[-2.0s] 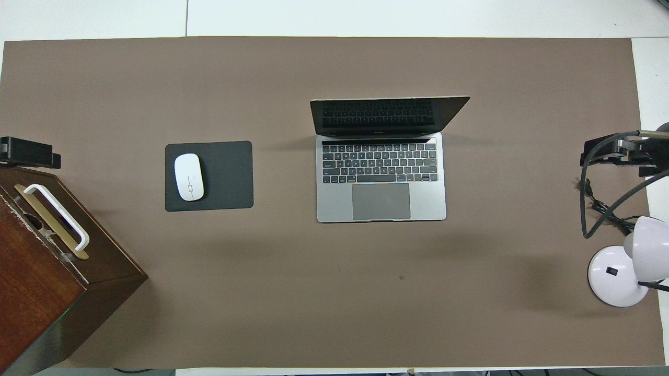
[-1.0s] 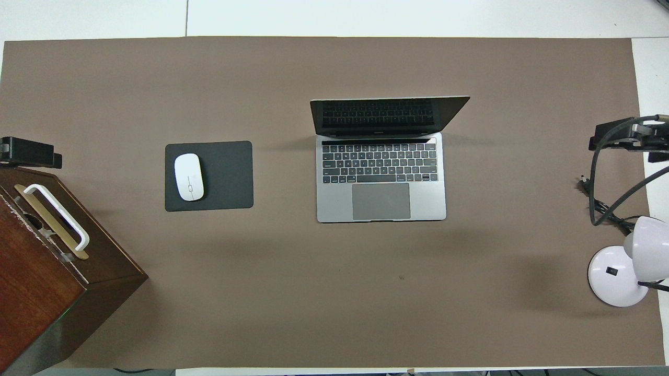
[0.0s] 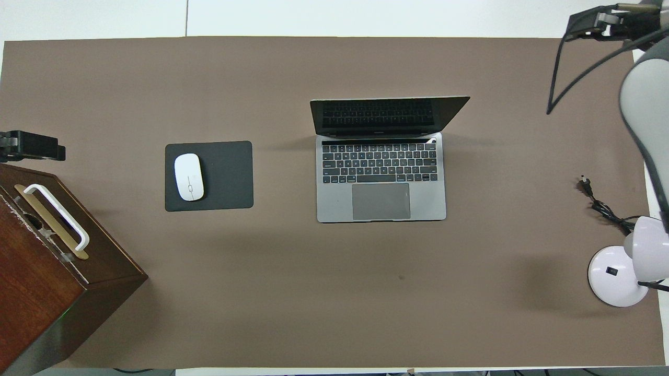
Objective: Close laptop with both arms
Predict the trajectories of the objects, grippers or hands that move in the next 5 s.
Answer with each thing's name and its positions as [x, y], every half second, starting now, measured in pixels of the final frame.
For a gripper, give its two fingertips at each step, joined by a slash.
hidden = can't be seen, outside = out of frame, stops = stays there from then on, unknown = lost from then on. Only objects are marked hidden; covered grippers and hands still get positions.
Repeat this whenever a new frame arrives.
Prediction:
robot's left gripper: [58, 152]/[3, 154] [41, 143]/[30, 143] [91, 124]/[91, 124] [188, 131]/[187, 131] [239, 167]/[239, 167] [283, 187]/[282, 187] [314, 191]/[314, 190] [318, 188]/[318, 188] [323, 193]/[322, 193] stops
robot's right gripper: [625, 42]/[571, 34] [551, 7]/[515, 4] [495, 7]/[494, 7] [438, 18]/[438, 18] [421, 26]/[420, 26] [416, 30]/[416, 30] [405, 52]/[405, 52] [404, 61]/[404, 61] [403, 68]/[402, 68] [398, 86]/[398, 85] [393, 103]/[393, 103]

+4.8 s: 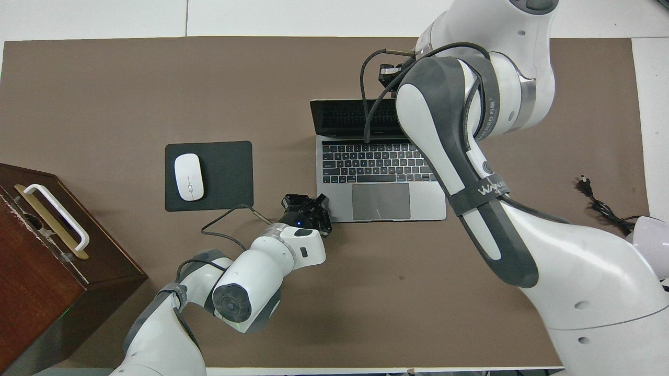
silver laptop: [385, 159] [383, 174] stops
robot's left gripper: [323, 196]/[322, 195] [322, 198]/[322, 198] [321, 202]/[321, 201] [321, 203]/[321, 203] [321, 203]/[321, 203] [321, 204]/[321, 203] [321, 205]/[321, 205] [321, 206]/[320, 206] [317, 208]/[317, 207] [286, 210]/[286, 209] [238, 204]/[238, 204]
robot's right gripper: [395, 93]/[395, 93] [391, 121]/[391, 121] [387, 144]/[386, 144] [379, 155]/[379, 155] [375, 162]/[374, 162] [375, 166]/[375, 166] [385, 158]/[385, 158] [420, 109]/[419, 109] [503, 41]/[503, 40] [617, 44]/[617, 44] [609, 118]/[609, 118]

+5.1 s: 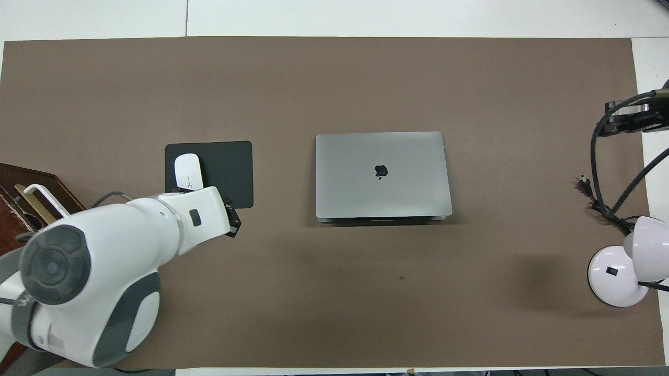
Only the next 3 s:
robot's left gripper: [228, 202]/[227, 202] [168, 189]/[135, 178] [100, 172]/[47, 164] [71, 156]/[14, 154] [66, 162]/[8, 166] [62, 170]/[2, 174] [62, 168]/[2, 172]
robot's right gripper: [602, 128]/[602, 128] [626, 153]/[600, 151] [661, 120]/[600, 122] [655, 121]/[594, 124] [660, 137]/[599, 139] [662, 147]/[600, 148] [665, 156]/[603, 158]

